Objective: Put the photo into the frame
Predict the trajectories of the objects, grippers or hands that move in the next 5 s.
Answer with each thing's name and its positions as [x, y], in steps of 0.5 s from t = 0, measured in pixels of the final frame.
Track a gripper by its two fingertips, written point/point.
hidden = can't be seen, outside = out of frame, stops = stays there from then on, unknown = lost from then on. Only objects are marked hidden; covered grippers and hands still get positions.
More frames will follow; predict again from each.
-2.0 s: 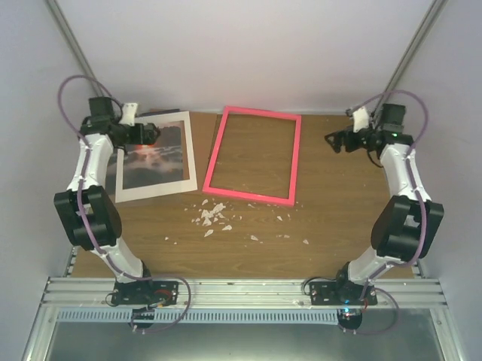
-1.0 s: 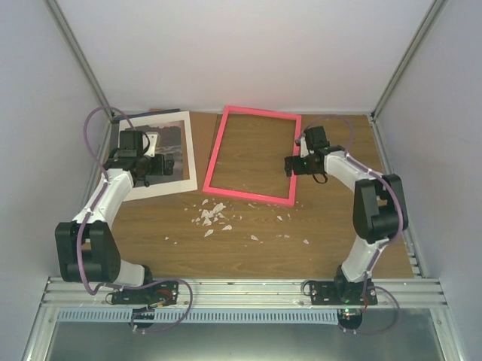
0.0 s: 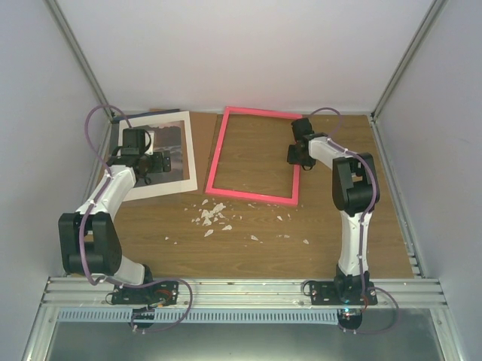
pink wooden picture frame: [258, 155] [266, 152] [269, 145] [267, 151] [266, 156] [264, 152] [266, 136] [280, 120] [293, 126] [301, 133] [301, 141]
robot's left gripper: [142, 162]/[169, 160] [148, 154]/[175, 155] [229, 159]/[237, 189] [252, 189]/[244, 211] [257, 183]/[253, 191] [256, 175]/[255, 179] [248, 134]/[249, 140] [250, 109]/[253, 116] [258, 122]/[261, 129] [254, 111]/[267, 135] [223, 86]/[247, 111]
robot's right gripper: [294, 160]/[304, 161] [305, 159]/[309, 160] [307, 156]/[311, 157] [304, 162]/[309, 163] [303, 166]/[308, 168] [303, 152]/[313, 154] [332, 106]/[361, 95] [332, 105]/[365, 87] [326, 91]/[352, 73] [340, 87]/[348, 82] [344, 110]/[351, 109]

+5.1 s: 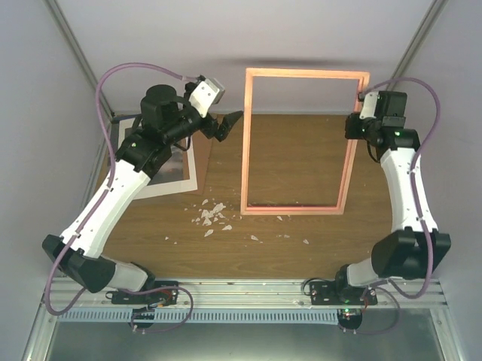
pink wooden picture frame: [300, 143] [288, 164] [278, 177] [270, 170] [264, 179] stops
robot's left gripper: [216, 87]/[241, 112] [201, 117]/[225, 135] [203, 151]/[224, 161] [202, 167]/[220, 171] [195, 176]/[213, 181] [157, 169]/[180, 176] [118, 167]/[142, 170] [103, 177]/[126, 174] [106, 186]/[128, 183] [110, 188]/[128, 186] [120, 185]/[135, 185]
robot's right gripper: [347, 121]/[353, 121] [328, 156]/[333, 158] [317, 169]/[322, 171] [306, 160]/[310, 162] [300, 163]/[306, 165] [293, 166]/[312, 169] [250, 151]/[267, 152] [196, 165]/[212, 168] [180, 181]/[199, 187] [179, 191]/[194, 197] [172, 190]/[185, 197]

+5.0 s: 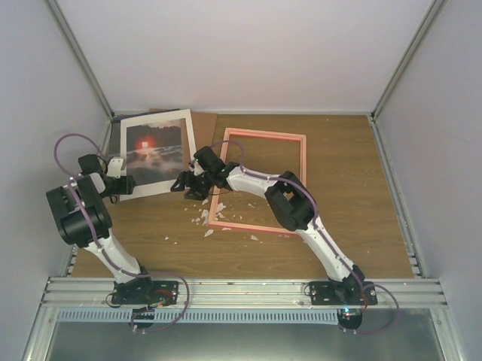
clear plastic sheet: [150, 158] [151, 157] [163, 151] [182, 150] [207, 159] [208, 167] [208, 168] [208, 168] [219, 170] [232, 173] [245, 175]
robot's left gripper: [120, 184]/[135, 185] [122, 183]/[136, 184] [121, 183]/[141, 183] [128, 165]/[148, 166] [172, 172]/[186, 173] [176, 173]/[189, 175] [177, 168]/[189, 172] [176, 167]/[188, 171] [171, 159]/[188, 163] [167, 154]/[187, 158] [171, 153]/[191, 157]
robot's right gripper: [172, 190]/[185, 197] [176, 193]/[180, 196] [178, 184]/[178, 184] [216, 175]/[216, 175] [245, 202]/[245, 202] [246, 198]/[258, 201] [242, 172]/[251, 176] [240, 162]/[244, 165] [252, 170]/[252, 170] [272, 176]/[272, 176] [283, 176]/[283, 176]

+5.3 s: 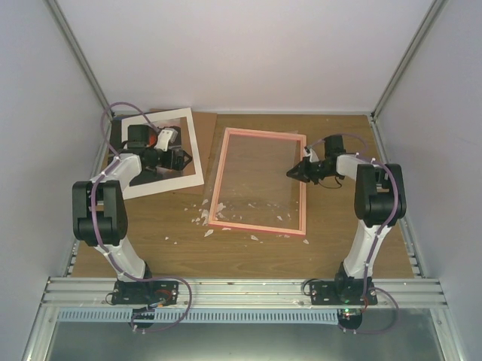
clear plastic sheet: [252, 177] [257, 178] [260, 179] [259, 180] [259, 182] stops
robot's right gripper: [288, 174]/[288, 174] [294, 175]/[294, 175] [294, 176]/[295, 176] [293, 174]/[293, 174] [293, 175]/[293, 175] [295, 177]/[295, 177] [297, 179]/[297, 179] [296, 178]/[296, 178] [292, 175]/[298, 179] [290, 171]/[306, 179] [300, 166]/[315, 169]

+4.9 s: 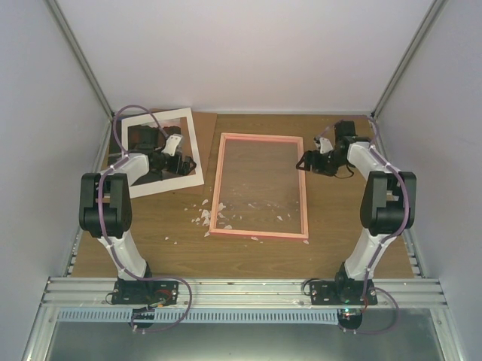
robot's left gripper: [177, 160]/[196, 165] [181, 156]/[200, 163] [180, 157]/[200, 164] [188, 155]/[206, 165] [188, 154]/[207, 165] [188, 154]/[207, 165] [188, 156]/[207, 166] [188, 156]/[208, 165] [189, 155]/[208, 165] [190, 157]/[209, 168] [197, 163]/[214, 177]
robot's right gripper: [297, 167]/[313, 171] [299, 175]/[311, 176] [297, 173]/[312, 172] [300, 161]/[318, 157] [302, 146]/[320, 142] [302, 147]/[320, 144] [302, 144]/[320, 140] [299, 144]/[317, 141] [297, 145]/[315, 142] [298, 158]/[318, 150] [301, 208]/[319, 195]

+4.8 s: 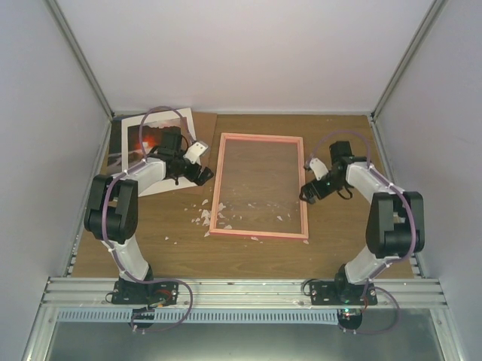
pink wooden picture frame: [261, 185] [261, 185] [261, 185] [261, 185] [261, 185] [261, 185] [261, 185] [262, 185] [267, 185] [274, 185] [280, 184]
clear plastic sheet: [261, 184] [261, 184] [261, 184] [261, 184] [261, 184] [261, 184] [261, 184] [262, 184] [267, 184] [274, 184] [280, 184]
white mat border: [160, 153] [160, 153] [160, 153] [160, 152] [160, 152] [162, 153] [166, 157] [169, 160] stops
robot's left gripper: [196, 162]/[213, 175] [199, 164]/[215, 178] [196, 165]/[213, 179] [183, 161]/[201, 175] [189, 174]/[202, 191] [190, 176]/[197, 195] [200, 184]/[204, 197] [199, 183]/[205, 201] [216, 198]/[220, 214] [225, 173]/[232, 187] [180, 175]/[192, 183]
robot's right gripper: [301, 198]/[319, 186] [301, 218]/[318, 202] [302, 210]/[319, 194] [292, 182]/[310, 166] [282, 176]/[299, 165] [279, 173]/[294, 163] [256, 168]/[268, 163] [247, 160]/[259, 157] [256, 155]/[269, 153] [257, 152]/[269, 153] [216, 169]/[227, 173]

